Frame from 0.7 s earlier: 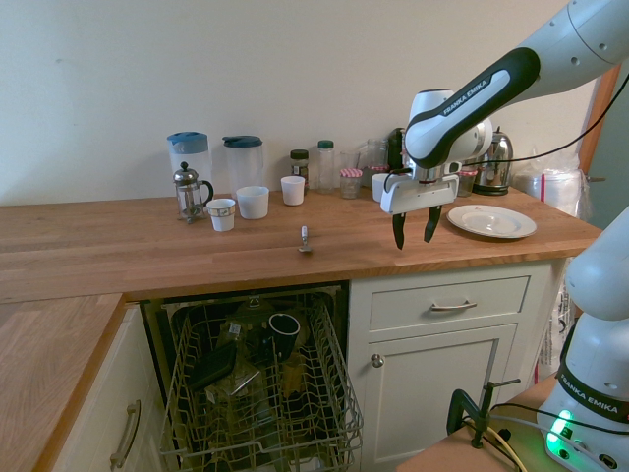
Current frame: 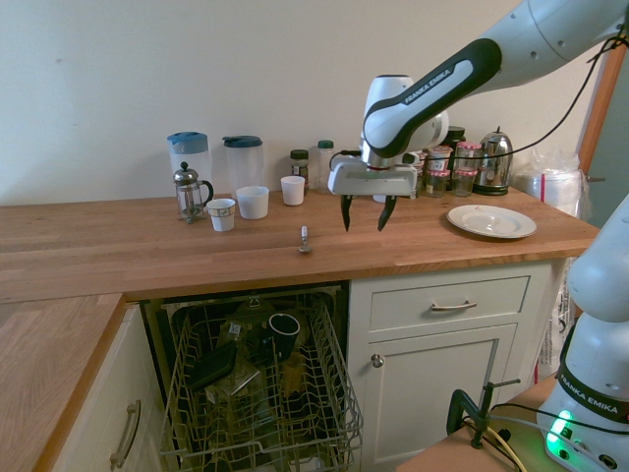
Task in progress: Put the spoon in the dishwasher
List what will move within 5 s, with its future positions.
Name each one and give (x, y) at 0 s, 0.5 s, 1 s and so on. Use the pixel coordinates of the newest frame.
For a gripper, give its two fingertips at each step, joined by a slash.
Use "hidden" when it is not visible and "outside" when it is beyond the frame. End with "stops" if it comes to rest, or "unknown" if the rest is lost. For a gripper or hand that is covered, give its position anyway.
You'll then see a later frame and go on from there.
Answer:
small metal spoon: (305, 241) (305, 241) (305, 241) (305, 241) (305, 241) (305, 241) (304, 240) (303, 235) (304, 220) (308, 274) (317, 341)
robot gripper with black fingers: (347, 231)/(379, 231) (308, 228)/(341, 229) (289, 232)/(321, 234) (290, 241)/(321, 243) (290, 244)/(321, 245) (295, 245)/(316, 245) (298, 245)/(310, 245) (301, 240)/(305, 240) (301, 226)/(305, 226) (302, 279)/(307, 279) (312, 348)/(317, 348)

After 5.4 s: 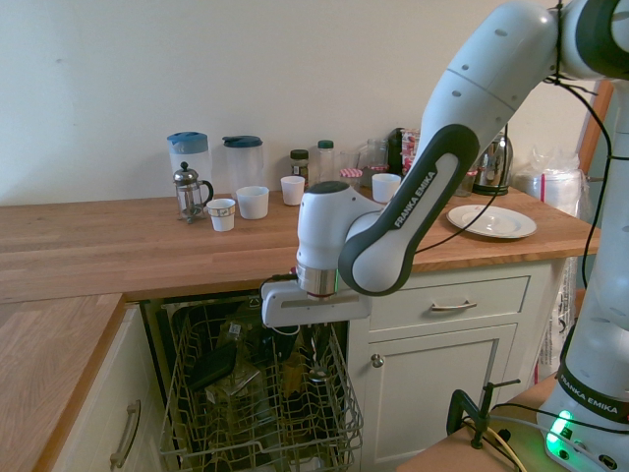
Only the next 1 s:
small metal spoon: (317, 360) (312, 391) (300, 408)
robot gripper with black fingers: (314, 367)/(319, 367) (310, 396)/(315, 395) (298, 412)/(303, 411)

